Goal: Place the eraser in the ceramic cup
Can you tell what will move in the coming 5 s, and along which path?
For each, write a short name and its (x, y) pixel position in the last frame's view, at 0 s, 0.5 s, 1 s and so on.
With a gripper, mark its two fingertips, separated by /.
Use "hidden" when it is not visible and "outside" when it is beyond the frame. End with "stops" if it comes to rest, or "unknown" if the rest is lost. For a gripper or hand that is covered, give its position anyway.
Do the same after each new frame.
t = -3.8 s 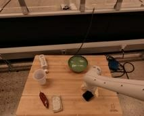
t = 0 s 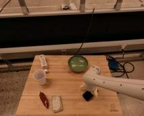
black eraser: (88, 95) (88, 95) (88, 95) (88, 95) (88, 95) (88, 95) (88, 94) (88, 91) (86, 89) (82, 86) (78, 82)
robot's right gripper: (95, 97)/(80, 90) (95, 97)/(80, 90) (95, 97)/(80, 90) (95, 97)/(81, 90) (97, 97)/(83, 89) (93, 95)/(87, 91) (90, 92)/(90, 91) (90, 89)/(89, 89) (89, 87)/(88, 86) (86, 84)/(85, 83) (80, 79)/(79, 79)

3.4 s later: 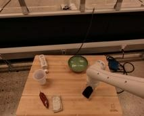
black eraser: (88, 92) (87, 90) (83, 86) (79, 83) (74, 80) (68, 76) (63, 73) (58, 71) (53, 70) (49, 70) (47, 70)
robot's right gripper: (90, 90)/(89, 89) (90, 87)/(89, 87) (87, 84)/(86, 84) (81, 80)/(80, 80) (76, 77)/(75, 77) (73, 74)/(72, 74) (66, 70)/(65, 70) (60, 69)/(60, 68) (56, 68)/(55, 68) (51, 68)/(50, 68) (49, 67)/(48, 67)

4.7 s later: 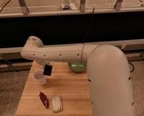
black eraser: (48, 70) (46, 70) (45, 70) (44, 70) (43, 70) (42, 70) (41, 70) (41, 70) (40, 70) (40, 71) (40, 73)
robot's right gripper: (50, 67)/(49, 67) (48, 67)/(47, 67) (47, 67)/(46, 67) (46, 67)/(45, 67) (44, 67)/(43, 68) (43, 68)/(43, 68) (43, 68)/(42, 68) (44, 68)/(40, 69) (45, 67)/(38, 69) (45, 67)/(37, 69) (46, 67)/(35, 70)

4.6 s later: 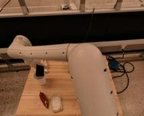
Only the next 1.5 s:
black eraser: (40, 71) (40, 73) (40, 75) (40, 78)
robot's right gripper: (45, 67)/(37, 69) (47, 66)/(34, 70) (48, 66)/(33, 70) (48, 66)/(33, 70)

